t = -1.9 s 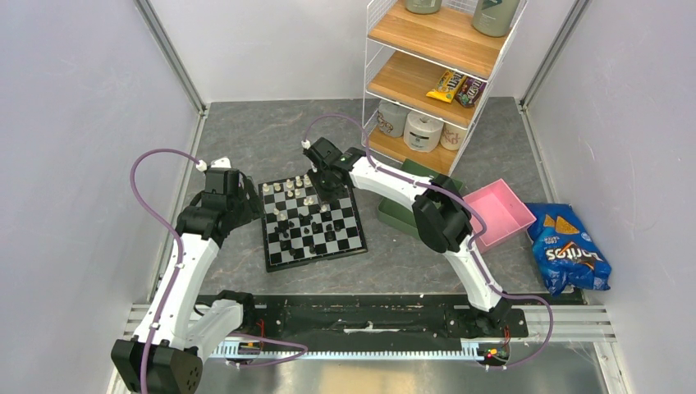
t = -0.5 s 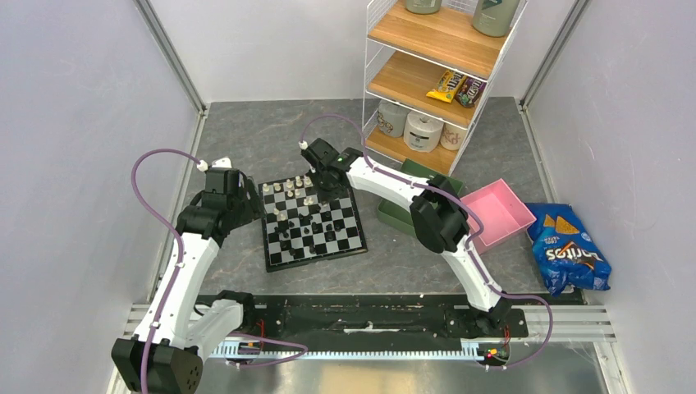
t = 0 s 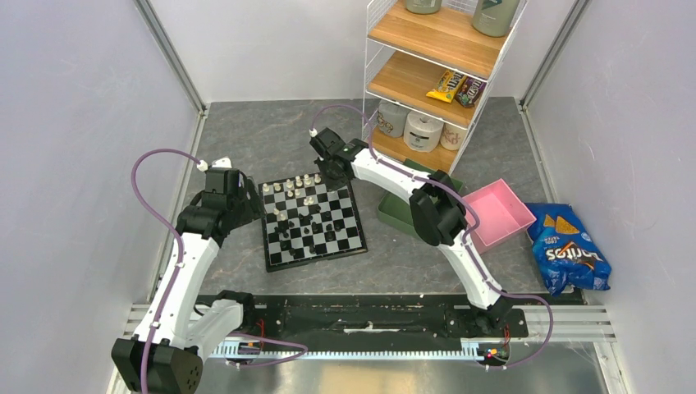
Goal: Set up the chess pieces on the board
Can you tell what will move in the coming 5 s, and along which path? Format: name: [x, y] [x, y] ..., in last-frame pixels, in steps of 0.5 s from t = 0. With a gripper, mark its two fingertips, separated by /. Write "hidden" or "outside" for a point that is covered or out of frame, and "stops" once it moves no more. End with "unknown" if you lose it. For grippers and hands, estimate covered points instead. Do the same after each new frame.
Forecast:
white chess pawn: [311, 200] [311, 200] [311, 200] [311, 200] [311, 200] [311, 200] [311, 200] [311, 200] [320, 190] stops
robot's right gripper: [332, 189]/[333, 189] [331, 186]/[331, 185] [328, 186]/[333, 184] [324, 184]/[330, 182] [308, 198]/[314, 195] [308, 197]/[313, 195] [309, 198]/[313, 197] [312, 196]/[313, 196] [322, 185]/[322, 184] stops

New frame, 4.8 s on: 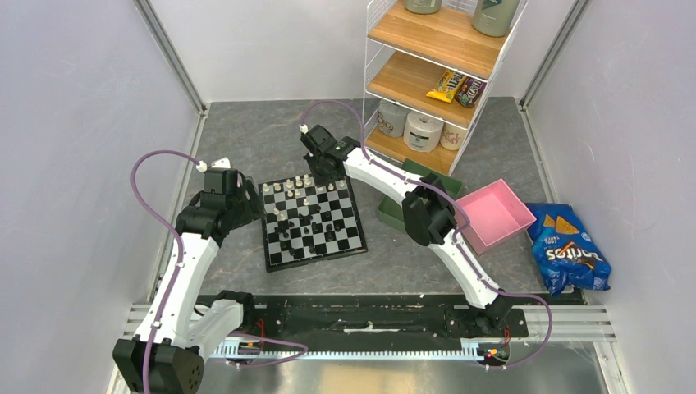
robot's right gripper: [320, 185]/[320, 184] [317, 185]/[322, 184] [306, 192]/[311, 190] [302, 197]/[307, 194] [305, 199]/[306, 198] [310, 189]/[311, 189] [312, 187]/[312, 186] [310, 187]/[311, 186] [307, 189]/[311, 187] [304, 185]/[310, 183] [317, 160]/[323, 158]

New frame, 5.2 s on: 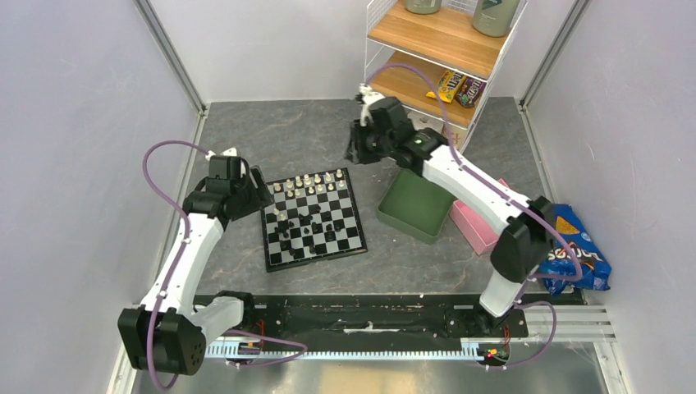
white chess pawn: [276, 211] [276, 211] [276, 211] [276, 211] [276, 211] [276, 210] [277, 205] [279, 198] stops
robot's left gripper: [251, 209]/[273, 199] [257, 214]/[275, 206] [263, 208]/[275, 203] [269, 208]/[276, 204] [271, 207]/[278, 204] [273, 209]/[278, 207] [275, 208]/[276, 207] [277, 193]/[278, 192] stops
robot's right gripper: [345, 156]/[352, 155] [364, 157]/[369, 157] stops

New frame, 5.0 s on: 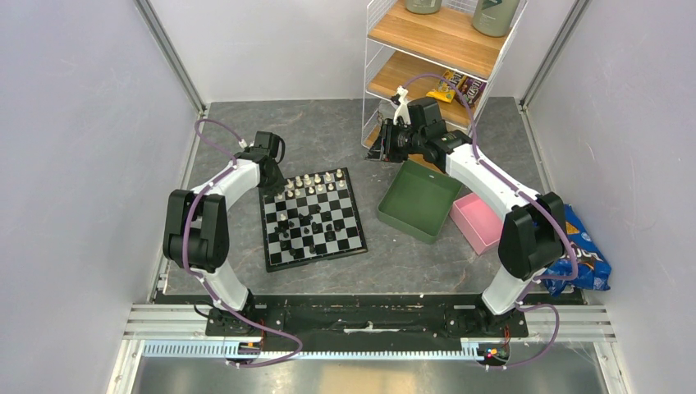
white chess pawn: [283, 216] [283, 216] [283, 216] [283, 216] [283, 216] [280, 213] [272, 205] [271, 202] stops
robot's left gripper: [279, 193]/[280, 192] [274, 199]/[285, 195] [269, 198]/[280, 192] [276, 214]/[286, 210] [278, 215]/[284, 213] [278, 214]/[279, 214] [270, 203]/[272, 203] [268, 201]/[269, 200] [267, 197]/[268, 196] [266, 197]/[270, 195] [260, 200]/[271, 195]

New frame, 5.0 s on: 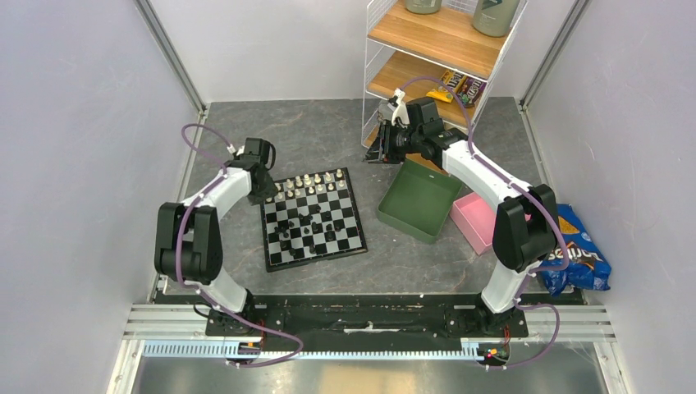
robot's left gripper: [261, 200]/[271, 196] [248, 199]/[267, 189] [241, 220]/[263, 210] [236, 223]/[258, 213] stops
robot's right gripper: [363, 159]/[368, 160] [367, 172]/[372, 173] [348, 181]/[355, 180] [319, 187]/[324, 186] [306, 190]/[312, 188] [296, 187]/[302, 185] stops

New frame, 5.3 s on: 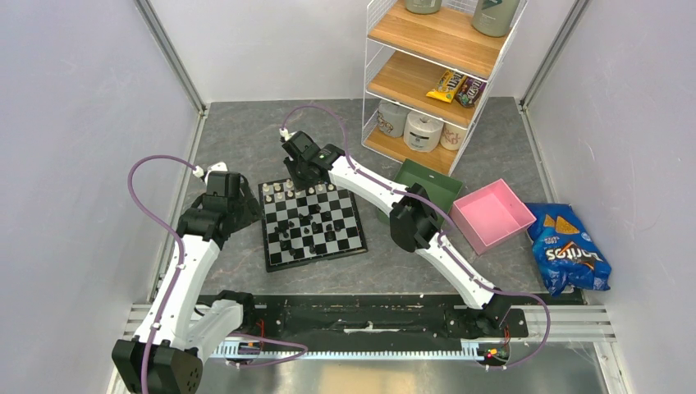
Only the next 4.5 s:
robot's right gripper: [296, 189]/[300, 187] [296, 189]/[299, 188] [297, 190]/[299, 189] [298, 190]/[299, 189] [298, 191]/[299, 190] [300, 191]/[300, 190] [299, 192]/[303, 190] [295, 187]/[303, 183] [321, 191]/[348, 180] [337, 207]/[357, 201]

